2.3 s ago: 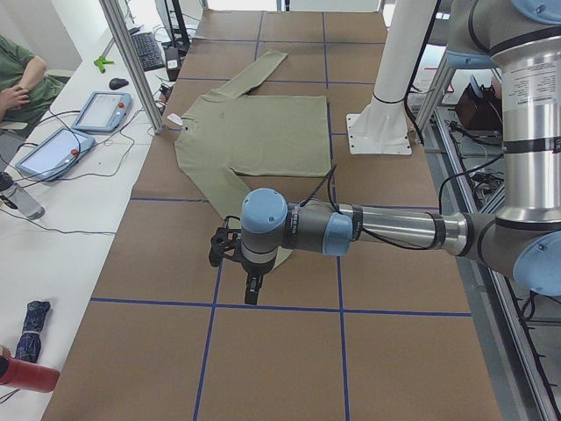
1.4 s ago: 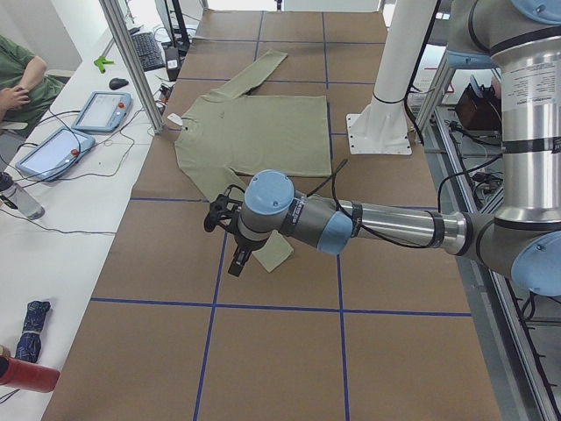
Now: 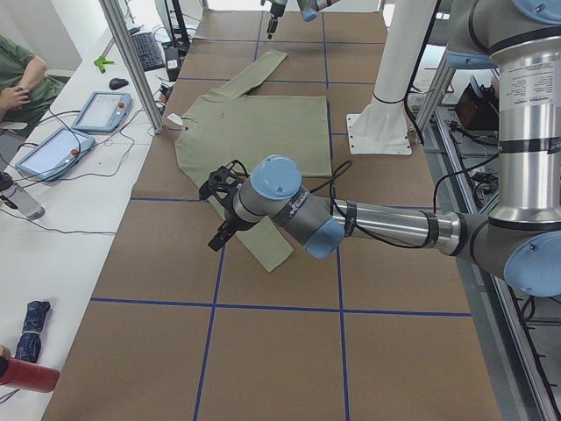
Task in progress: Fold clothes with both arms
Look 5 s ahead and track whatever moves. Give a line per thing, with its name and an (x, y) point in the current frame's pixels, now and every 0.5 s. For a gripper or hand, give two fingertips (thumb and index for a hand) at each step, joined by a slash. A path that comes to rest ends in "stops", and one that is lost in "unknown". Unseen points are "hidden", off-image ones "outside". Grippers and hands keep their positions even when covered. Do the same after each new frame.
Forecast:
hand on the right: (14, 89)/(10, 101) (14, 89)/(10, 101) (14, 89)/(10, 101) (14, 89)/(10, 101) (14, 89)/(10, 101) (14, 89)/(10, 101) (14, 89)/(10, 101) (14, 89)/(10, 101) (13, 88)/(8, 100) (8, 87)/(5, 98) (5, 80)/(2, 89)
robot's right gripper: (268, 39)/(268, 34) (272, 44)/(271, 39) (270, 50)/(270, 44) (271, 52)/(270, 47) (271, 54)/(271, 49) (271, 54)/(271, 51) (270, 52)/(270, 52) (263, 46)/(263, 46) (241, 50)/(241, 50) (215, 69)/(216, 69) (199, 82)/(200, 82)

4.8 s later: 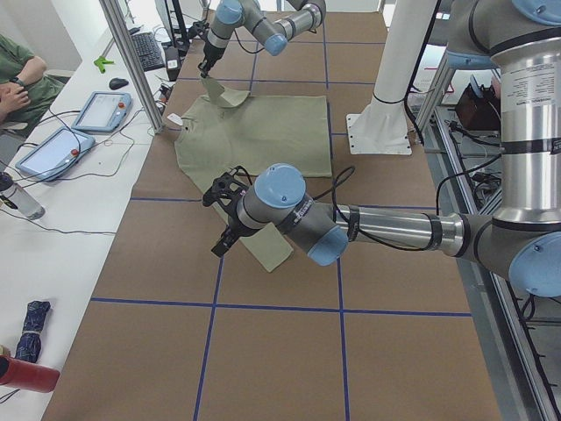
hand on the left: (25, 91)/(30, 99) (19, 72)/(26, 78) (14, 54)/(21, 59) (7, 51)/(16, 56) outside outside outside outside outside outside outside
hand on the right: (5, 87)/(3, 96) (6, 69)/(2, 78) (6, 53)/(2, 60) (3, 51)/(1, 58) outside outside outside outside outside outside outside
robot's left gripper: (218, 248)/(238, 224) (218, 252)/(238, 227) (219, 256)/(238, 231) (219, 258)/(238, 233) (219, 259)/(238, 233) (212, 250)/(232, 225) (218, 230)/(241, 209) (246, 243)/(265, 224) (270, 254)/(289, 239) (277, 257)/(293, 246) (280, 256)/(294, 247)
robot's right gripper: (203, 77)/(203, 77) (204, 96)/(205, 96) (225, 118)/(225, 118) (227, 121)/(227, 121) (222, 126)/(224, 121) (214, 122)/(223, 110) (216, 89)/(221, 77) (228, 47)/(227, 38) (241, 33)/(239, 25) stops

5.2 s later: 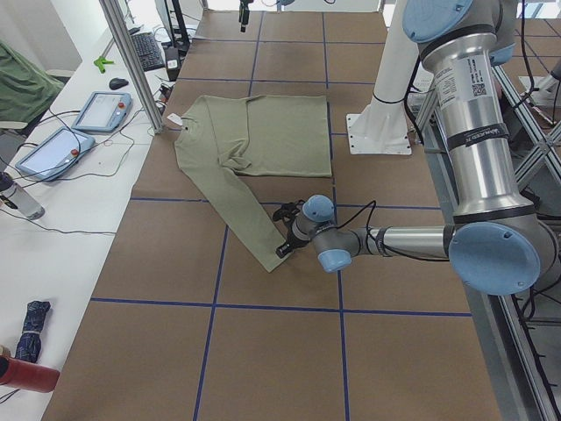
olive green long-sleeve shirt: (246, 149) (246, 148) (246, 146) (247, 144) (248, 140) (249, 138) stops
robot's left gripper: (281, 255)/(294, 247) (283, 250)/(285, 249) (258, 226)/(258, 226) (216, 163)/(217, 163) (213, 108)/(213, 108) (234, 96)/(234, 95) (251, 99)/(252, 98) (259, 97)/(262, 93) (242, 109)/(252, 96) (228, 127)/(241, 115) (227, 146)/(244, 135)
robot's right gripper: (242, 33)/(241, 24) (242, 33)/(241, 24) (244, 32)/(242, 23) (247, 25)/(243, 15) (247, 24)/(244, 14) (247, 24)/(244, 14) (247, 24)/(244, 14) (247, 24)/(244, 14) (245, 28)/(242, 19) (244, 50)/(243, 40) (241, 87)/(241, 74)

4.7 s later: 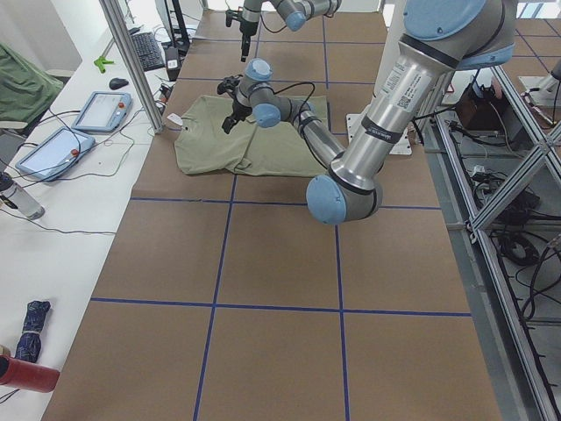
robot's left gripper: (227, 133)/(241, 121) (228, 149)/(245, 137) (232, 151)/(249, 138) stops
robot's right gripper: (243, 62)/(243, 50) (242, 98)/(242, 85) (247, 116)/(248, 104) (247, 123)/(248, 113) (248, 124)/(249, 114) (249, 124)/(249, 116) (249, 120)/(249, 117) (243, 109)/(243, 109) (245, 100)/(245, 100) (245, 100)/(245, 99) (241, 104)/(239, 94)

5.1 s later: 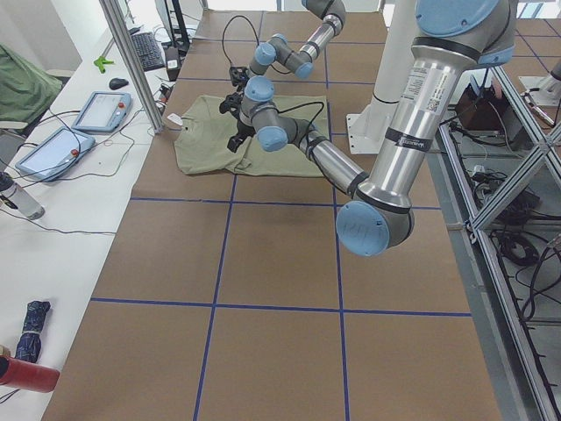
robot's left gripper: (234, 151)/(250, 137) (236, 147)/(249, 131) (253, 149)/(260, 129) (294, 160)/(293, 142) (324, 175)/(321, 161) (334, 179)/(330, 167) (335, 174)/(332, 165) (335, 176)/(332, 166) (335, 178)/(332, 167) (330, 177)/(328, 169) (329, 175)/(327, 169)
robot's right gripper: (241, 105)/(238, 93) (245, 100)/(242, 88) (269, 94)/(272, 85) (301, 91)/(305, 85) (312, 88)/(316, 84) stops

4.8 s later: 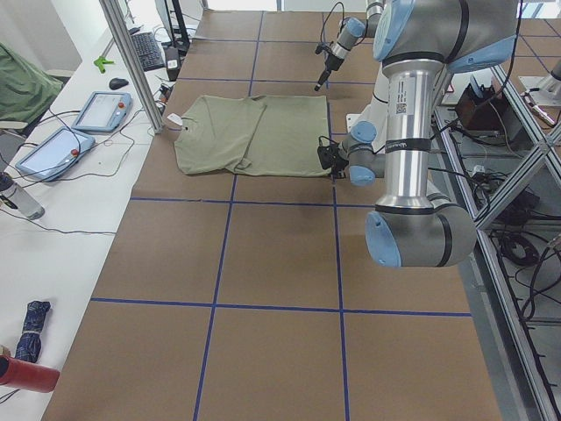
olive green long-sleeve shirt: (251, 136) (251, 136) (251, 136) (251, 136) (251, 136) (251, 136) (251, 135) (254, 133) (261, 129) (264, 127) (255, 131)
robot's left gripper: (329, 176)/(327, 168) (328, 175)/(327, 170) (328, 171)/(327, 171) (327, 170)/(326, 169) (327, 170)/(327, 169) (327, 170)/(327, 169) (327, 169)/(327, 169) (329, 158)/(329, 157) (341, 113)/(340, 112) (321, 99)/(321, 98) (277, 113)/(277, 112)
robot's right gripper: (315, 91)/(318, 86) (315, 92)/(319, 87) (317, 94)/(320, 90) (318, 97)/(323, 93) (321, 99)/(325, 94) (322, 101)/(325, 98) (323, 100)/(323, 99) (323, 89)/(323, 89) (330, 59)/(330, 59) (315, 56)/(315, 56) (280, 61)/(280, 61)

